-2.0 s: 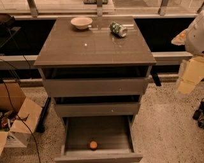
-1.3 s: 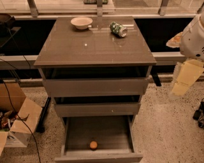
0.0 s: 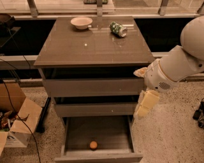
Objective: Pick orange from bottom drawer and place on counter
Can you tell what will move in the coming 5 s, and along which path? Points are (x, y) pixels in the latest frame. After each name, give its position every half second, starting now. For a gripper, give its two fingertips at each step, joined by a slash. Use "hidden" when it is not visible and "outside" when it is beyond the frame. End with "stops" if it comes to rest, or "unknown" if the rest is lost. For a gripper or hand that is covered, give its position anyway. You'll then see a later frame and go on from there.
robot gripper: (134, 73)/(136, 118) (131, 74)/(132, 118) (118, 79)/(116, 120) (106, 92)/(103, 128) (102, 102)/(98, 133) (98, 107)/(94, 137) (95, 113)/(90, 140) (96, 117)/(90, 142) (98, 121)/(91, 144) (98, 124)/(90, 147) (98, 129)/(90, 150)

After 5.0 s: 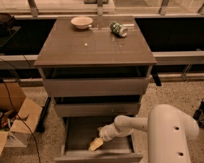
orange: (93, 145) (93, 145) (93, 145) (93, 145) (93, 145) (93, 144) (92, 142) (93, 134) (95, 127) (95, 117) (95, 102)
robot gripper: (98, 129)/(90, 150) (100, 131)/(91, 150) (101, 132)/(91, 150) (100, 134)/(89, 149) (98, 137)/(89, 148) (94, 139)/(89, 147) (91, 138)/(87, 145) (91, 129)/(89, 138) (92, 122)/(90, 131) (90, 111)/(90, 122) (90, 96)/(91, 109)

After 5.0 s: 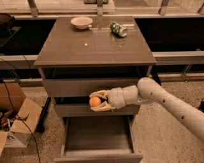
orange: (95, 102) (94, 90) (94, 84) (92, 72) (88, 54) (94, 43) (100, 32) (107, 32) (111, 37) (114, 42) (115, 44)
robot gripper: (90, 96)/(91, 109) (88, 84)/(90, 97) (88, 78)/(90, 92) (85, 65)/(89, 80) (80, 48)/(85, 64) (88, 36)/(90, 51) (96, 24)/(94, 38) (104, 25)/(101, 38) (109, 30)/(105, 42) (112, 36)/(108, 46) (113, 38)/(108, 47)

